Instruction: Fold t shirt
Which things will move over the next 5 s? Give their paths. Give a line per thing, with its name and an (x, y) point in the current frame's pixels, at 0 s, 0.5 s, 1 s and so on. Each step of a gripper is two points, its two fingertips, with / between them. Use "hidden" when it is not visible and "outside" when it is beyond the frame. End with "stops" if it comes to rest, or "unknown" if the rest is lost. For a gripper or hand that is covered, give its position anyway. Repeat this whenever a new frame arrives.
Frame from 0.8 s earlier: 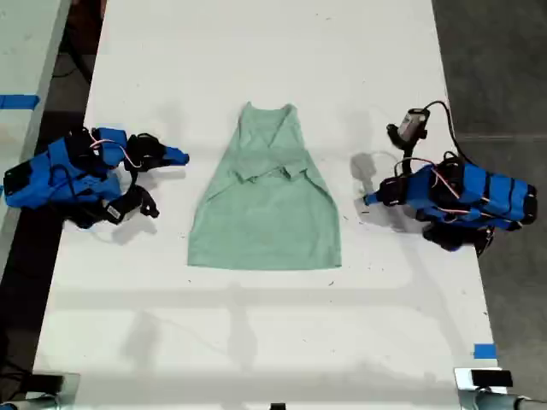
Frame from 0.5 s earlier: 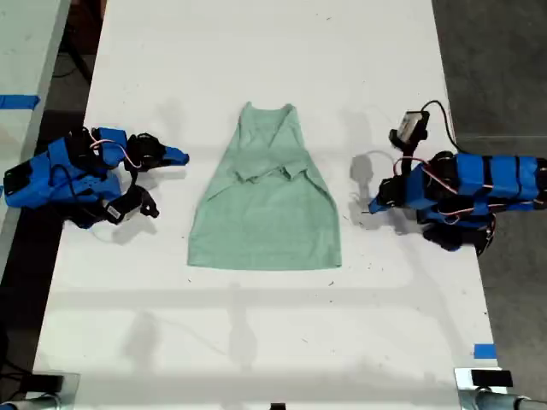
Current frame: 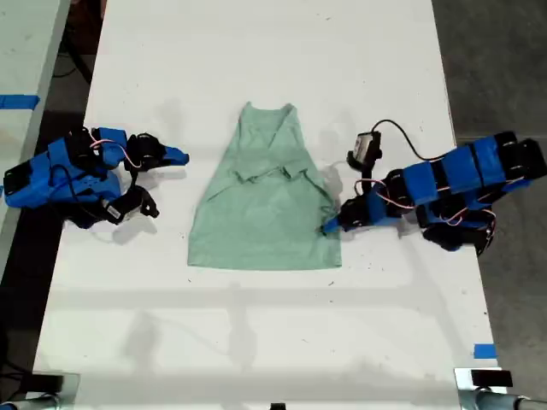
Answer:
mint green shirt: (266, 199) (266, 199) (266, 199) (264, 199) (262, 200) (261, 200) (251, 200) (246, 201) stops
robot's right gripper: (344, 228)/(329, 227) (335, 231)/(324, 231) (331, 221)/(330, 221) (339, 229)/(322, 230) (335, 227)/(333, 227) (295, 213)/(293, 214) (264, 223)/(260, 225) (263, 225)/(250, 232) (327, 208)/(325, 209) (365, 219)/(363, 219) (363, 213)/(361, 213)

